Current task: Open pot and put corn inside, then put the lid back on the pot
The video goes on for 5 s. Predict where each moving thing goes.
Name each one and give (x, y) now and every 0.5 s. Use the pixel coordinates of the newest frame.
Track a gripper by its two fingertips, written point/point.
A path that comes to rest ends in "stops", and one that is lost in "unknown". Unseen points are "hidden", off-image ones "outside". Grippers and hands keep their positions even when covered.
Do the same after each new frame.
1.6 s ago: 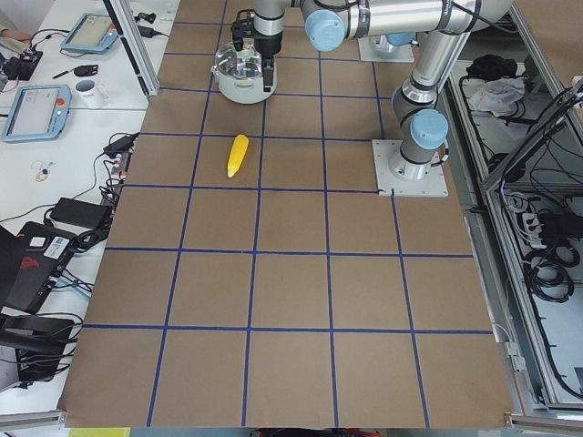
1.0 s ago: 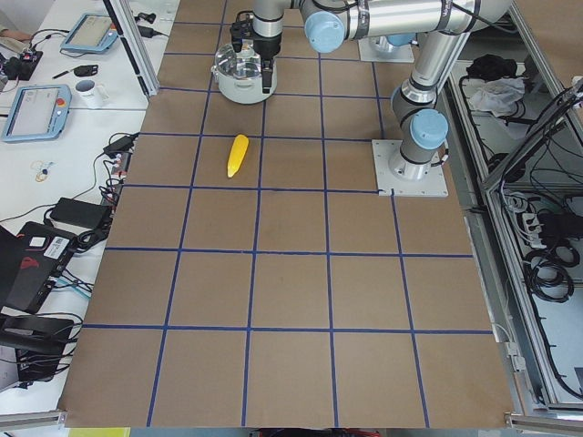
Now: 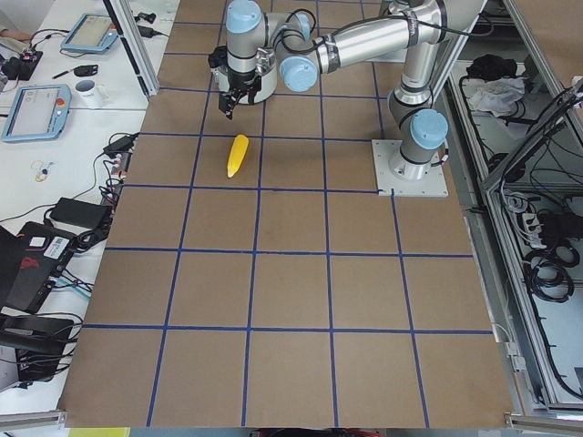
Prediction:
yellow corn cob: (238, 155) (238, 155) (238, 155) (238, 155) (238, 155) (237, 155) (235, 155) (235, 149) (238, 116) (242, 84) (243, 65)
glass pot lid: (245, 58) (245, 58) (245, 58) (245, 58) (245, 58) (245, 56) (245, 49) (246, 42) (252, 34) (255, 29) (256, 27)
robot's left gripper: (230, 118)/(250, 105) (219, 130)/(243, 122) (216, 141)/(241, 137) (217, 152)/(241, 150) (220, 158)/(244, 156) (224, 158)/(247, 156) (227, 160)/(246, 159) (229, 157)/(240, 156) (234, 124)/(243, 124) (241, 87)/(249, 87) (238, 63)/(246, 63)
robot's right gripper: outside outside (246, 1)/outside (236, 36)/(238, 23) (238, 57)/(242, 44) (241, 58)/(243, 47) (240, 56)/(242, 49) (243, 34)/(245, 27) outside outside outside

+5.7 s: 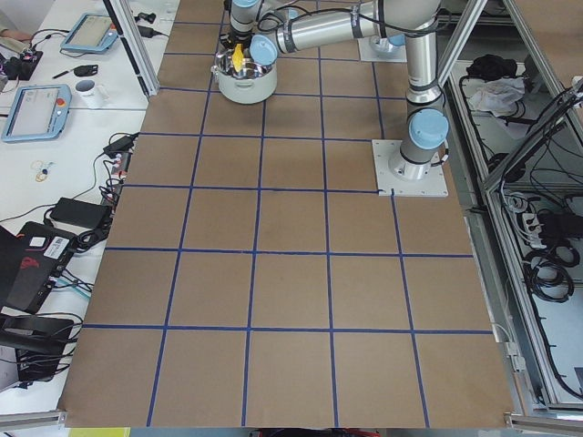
yellow corn cob: (239, 54) (240, 55) (242, 56) (243, 59) (241, 63) stops
glass pot lid: (256, 27) (256, 27) (256, 27) (256, 27) (256, 27) (256, 27) (256, 27) (253, 31) (249, 37) (247, 45) (246, 53)
robot's left gripper: (233, 55)/(241, 54) (235, 64)/(242, 62) (239, 58)/(245, 57) (239, 60)/(246, 58) (234, 62)/(250, 59) (238, 55)/(259, 49) (245, 54)/(261, 42) (247, 70)/(255, 54) (252, 76)/(256, 60) (259, 82)/(261, 66) (264, 83)/(266, 66)
robot's right gripper: outside outside outside outside outside outside outside (255, 2)/outside (244, 36)/(245, 29) (243, 50)/(244, 43) (243, 52)/(243, 45)

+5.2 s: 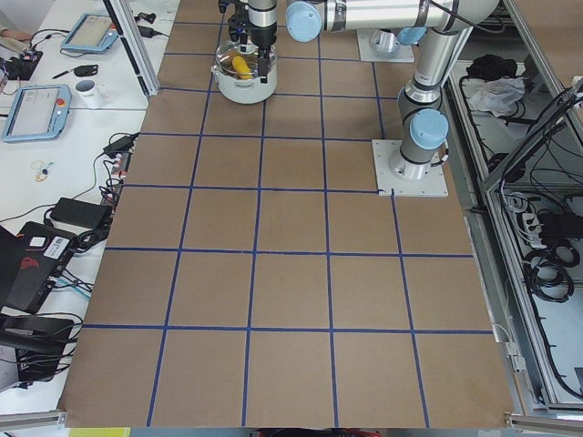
robot's right gripper: (242, 53)/(243, 46) (242, 55)/(243, 48) (243, 56)/(243, 49) (241, 56)/(242, 50) (240, 56)/(241, 49) (242, 58)/(243, 51) (240, 51)/(242, 39) (252, 16)/(255, 4) outside outside outside

